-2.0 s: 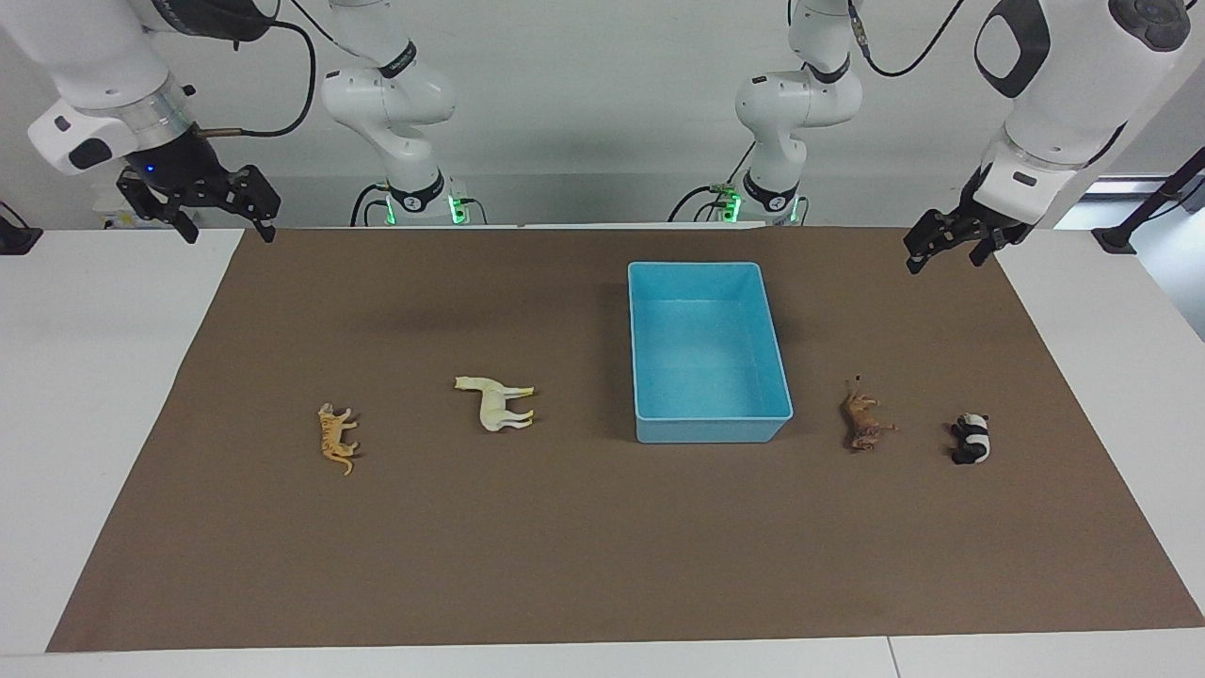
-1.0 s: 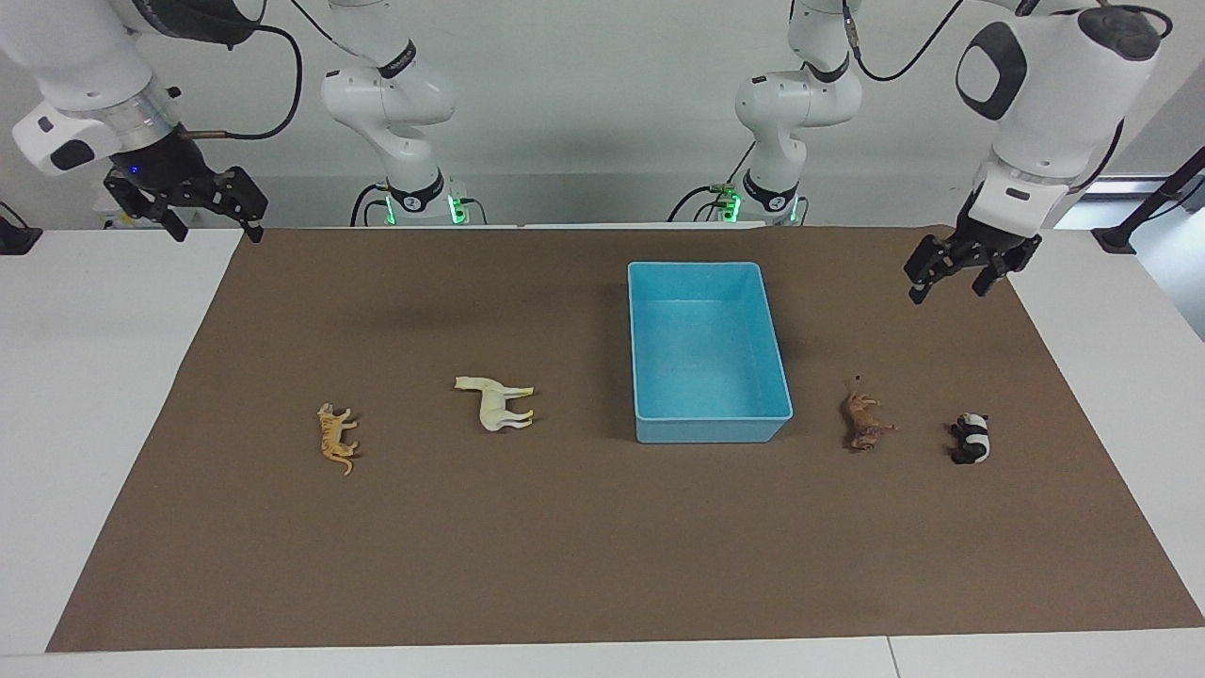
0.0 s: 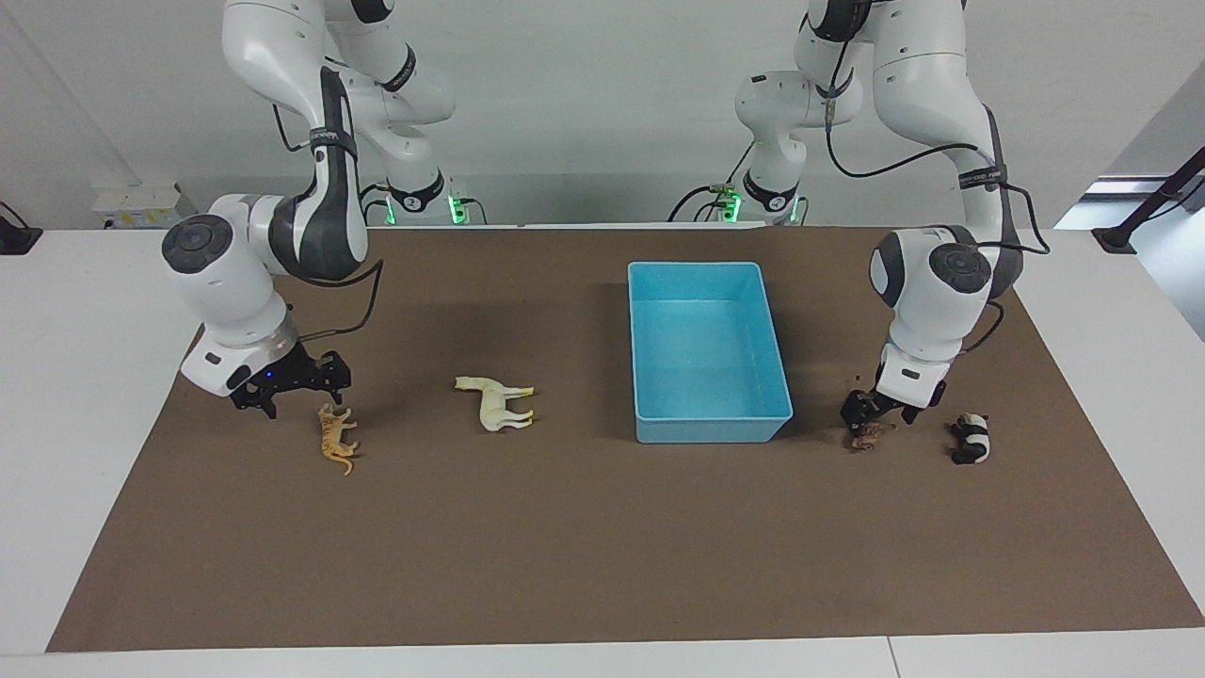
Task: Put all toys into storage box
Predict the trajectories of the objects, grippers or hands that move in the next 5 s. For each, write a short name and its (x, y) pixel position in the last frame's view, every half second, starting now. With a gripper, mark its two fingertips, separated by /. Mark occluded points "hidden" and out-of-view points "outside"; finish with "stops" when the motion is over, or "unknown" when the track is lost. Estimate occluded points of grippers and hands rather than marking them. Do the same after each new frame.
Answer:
orange toy tiger: (337, 437) (337, 437) (337, 438) (341, 439) (348, 403) (355, 355) (397, 320) (598, 312) (698, 327) (693, 365) (691, 382)
brown toy lion: (864, 420) (866, 423) (873, 431) (885, 433) (824, 408) (737, 374) (674, 348) (653, 335) stops
robot's left gripper: (861, 432)/(909, 419) (851, 432)/(898, 420) (857, 431)/(887, 423) (876, 428)/(895, 423) (877, 371)/(898, 364) (713, 317)/(740, 306) (765, 327)/(819, 309) (972, 354)/(1032, 348) (967, 397)/(1027, 402) (960, 427)/(1018, 430) (956, 432)/(1003, 435)
robot's right gripper: (277, 415)/(337, 402) (299, 443)/(355, 427) (307, 445)/(360, 429) (329, 441)/(349, 435) (318, 424)/(338, 419) (323, 334)/(348, 330) (378, 318)/(402, 315) (628, 309)/(650, 308) (671, 332)/(702, 332) (575, 327)/(634, 339) (465, 395)/(522, 400)

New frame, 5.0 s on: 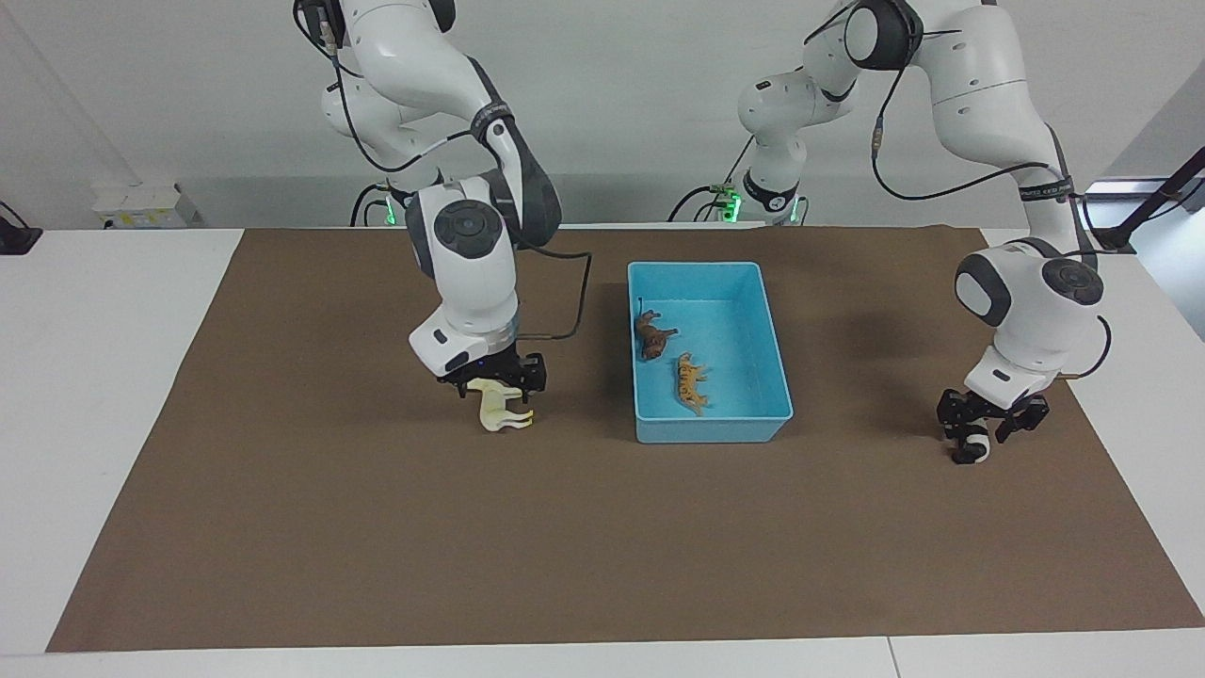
cream toy horse: (495, 403) (496, 404) (497, 405) (496, 405) (490, 390) (475, 345) (562, 319) (708, 313) (708, 339) stops
black and white toy panda: (972, 439) (978, 437) (995, 424) (944, 387) (811, 355) (716, 373) (722, 373) stops
robot's left gripper: (957, 432)/(1002, 435) (968, 436)/(993, 434) (1003, 406)/(1029, 402) (893, 350)/(919, 342) (716, 328)/(740, 320) (721, 324)/(771, 307) (884, 321)/(939, 309) (954, 248)/(1015, 238) (932, 268)/(992, 258) (913, 267)/(973, 259) (915, 266)/(975, 258)
robot's right gripper: (465, 396)/(521, 400) (463, 404)/(515, 404) (464, 409)/(515, 407) (481, 415)/(504, 414) (453, 352)/(480, 352) (454, 346)/(481, 346) (579, 311)/(606, 311) (692, 331)/(716, 330) (655, 314)/(711, 322) (435, 317)/(507, 322) (246, 343)/(319, 346)

